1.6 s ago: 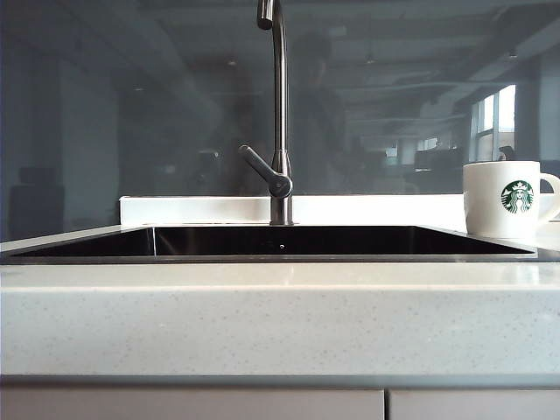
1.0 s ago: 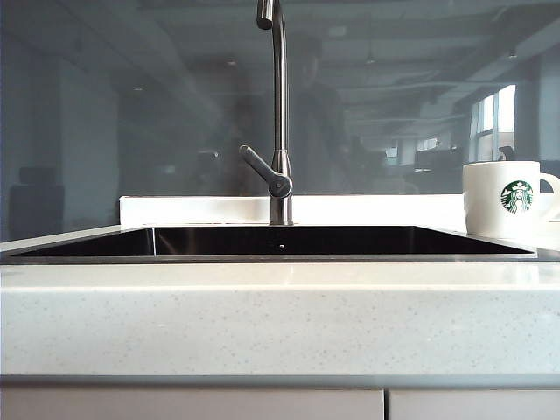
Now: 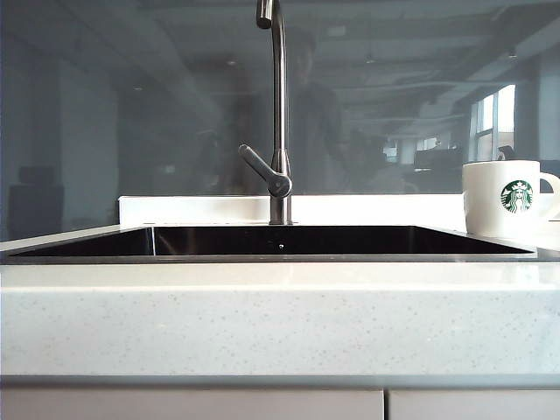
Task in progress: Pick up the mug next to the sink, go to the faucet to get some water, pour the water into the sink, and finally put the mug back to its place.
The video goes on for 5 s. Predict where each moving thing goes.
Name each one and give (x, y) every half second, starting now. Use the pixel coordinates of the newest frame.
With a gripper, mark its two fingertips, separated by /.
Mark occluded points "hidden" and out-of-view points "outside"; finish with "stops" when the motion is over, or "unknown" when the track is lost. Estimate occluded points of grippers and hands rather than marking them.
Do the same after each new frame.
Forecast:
white Starbucks mug: (506, 199) (506, 199) (506, 199) (506, 199) (506, 198) (509, 198) (498, 191) (434, 161) (370, 130) (315, 102) (281, 78)
robot's left gripper: outside (84, 73)/(85, 73) (101, 98)/(102, 98) (126, 123)/(126, 122) (127, 123)/(128, 123) (127, 124)/(128, 124) (127, 124)/(128, 124) (127, 124)/(128, 124) (130, 157)/(131, 157) (140, 151)/(141, 151) (148, 142)/(149, 142)
robot's right gripper: outside outside outside (550, 173)/outside (536, 201)/outside (551, 203)/outside (551, 193)/(555, 193) (541, 187)/(545, 187) (432, 149)/(435, 149) (342, 103)/(345, 104) (316, 88)/(318, 89)

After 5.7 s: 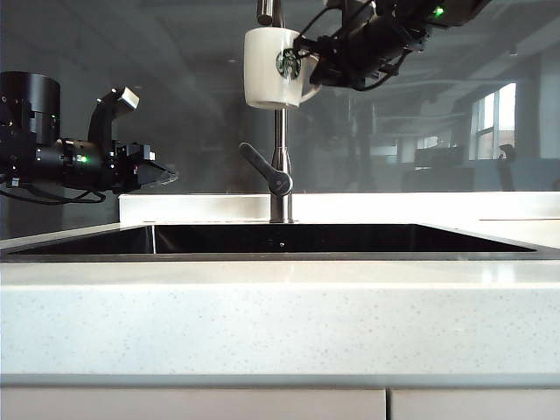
white Starbucks mug: (277, 68) (270, 42) (269, 34) (268, 29) (267, 28) (265, 28) (264, 29) (263, 29) (263, 31) stops
robot's left gripper: (179, 173)/(180, 173) (185, 164)/(186, 164) (209, 183)/(213, 182) (198, 186)/(220, 181) (212, 175)/(226, 167) (236, 168)/(246, 160) (249, 156)/(260, 148) (251, 152)/(260, 143) (254, 152)/(258, 141) (254, 150)/(257, 138) (255, 148)/(260, 136)
robot's right gripper: (311, 77)/(314, 78) (304, 52)/(307, 53) (302, 41)/(305, 42) (302, 41)/(304, 41) (301, 40)/(303, 41) (299, 39)/(302, 40) (297, 40)/(300, 41) stops

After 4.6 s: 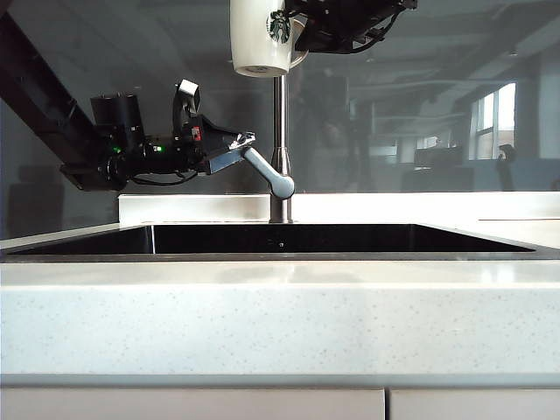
white Starbucks mug: (264, 35) (264, 35) (264, 37) (264, 38) (265, 39) (265, 41) (265, 42) (266, 45) (270, 55) (283, 62) (313, 70)
robot's left gripper: (254, 150)/(257, 137) (255, 147)/(260, 136) (255, 147)/(260, 136) (248, 144)/(259, 133) (247, 162)/(266, 157) (243, 166)/(267, 162) (241, 165)/(268, 161) (226, 158)/(253, 155) (220, 166)/(245, 162) (215, 168)/(220, 155) (205, 134)/(204, 132)
robot's right gripper: (297, 44)/(300, 45) (297, 44)/(300, 45) (297, 46)/(300, 47) (297, 47)/(300, 48) (297, 48)/(300, 49) (298, 50)/(301, 51) (298, 51)/(301, 51) (298, 52)/(301, 53) (298, 56)/(301, 57) (311, 78)/(314, 79) (338, 74)/(341, 74)

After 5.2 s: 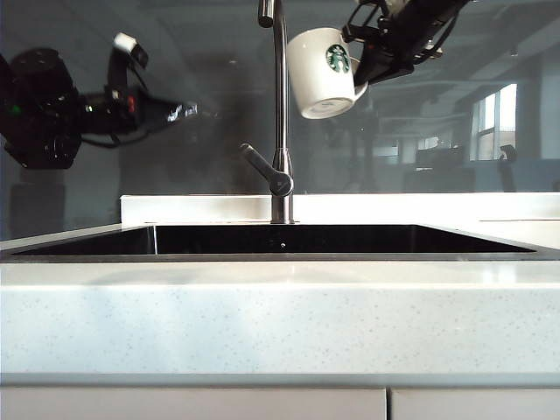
white Starbucks mug: (324, 73) (341, 89) (361, 107) (372, 112) (381, 115) (385, 115) (382, 109) (380, 104) stops
robot's right gripper: (352, 81)/(355, 81) (371, 92)/(373, 92) (384, 95)/(387, 94) (388, 95)/(390, 93) (388, 94)/(390, 92) (384, 83)/(385, 81) (367, 72)/(367, 69) (359, 68)/(359, 66) (360, 68)/(359, 65) (357, 67)/(356, 64) (356, 65)/(356, 62)

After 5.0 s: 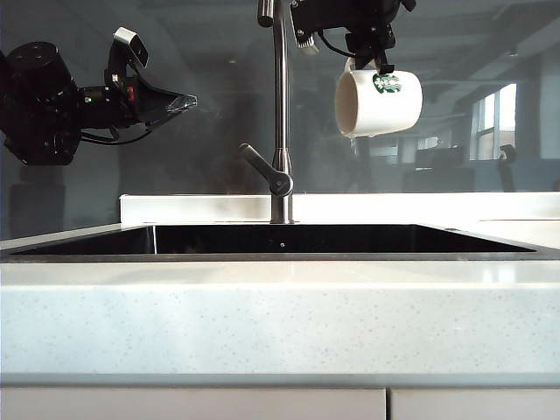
white Starbucks mug: (379, 101) (365, 101) (372, 90) (399, 102) (439, 128) (480, 156) (485, 183) (486, 192) (492, 194) (495, 198) (495, 198)
robot's right gripper: (356, 65)/(356, 62) (364, 78)/(365, 75) (394, 91)/(396, 91) (422, 105)/(425, 106) (473, 133)/(475, 133) (518, 149)/(521, 149) (521, 188)/(524, 188) (533, 186)/(536, 185) (526, 189)/(529, 188) (520, 189)/(533, 188) (525, 197)/(547, 197)

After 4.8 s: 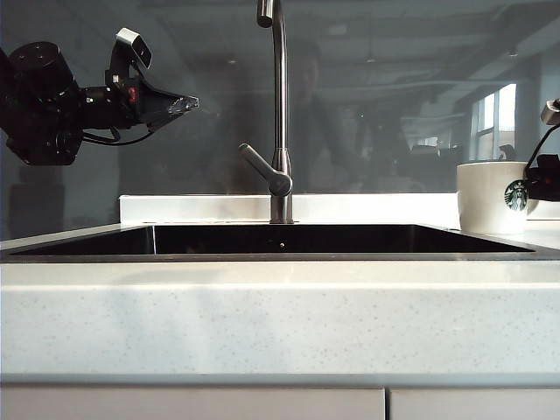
robot's left gripper: (199, 104)/(199, 103) (200, 104)/(199, 103) (200, 104)/(199, 103) (187, 37)/(187, 36) outside outside stops
robot's right gripper: (525, 196)/(547, 195) (529, 200)/(551, 200) outside outside outside outside outside outside outside stops

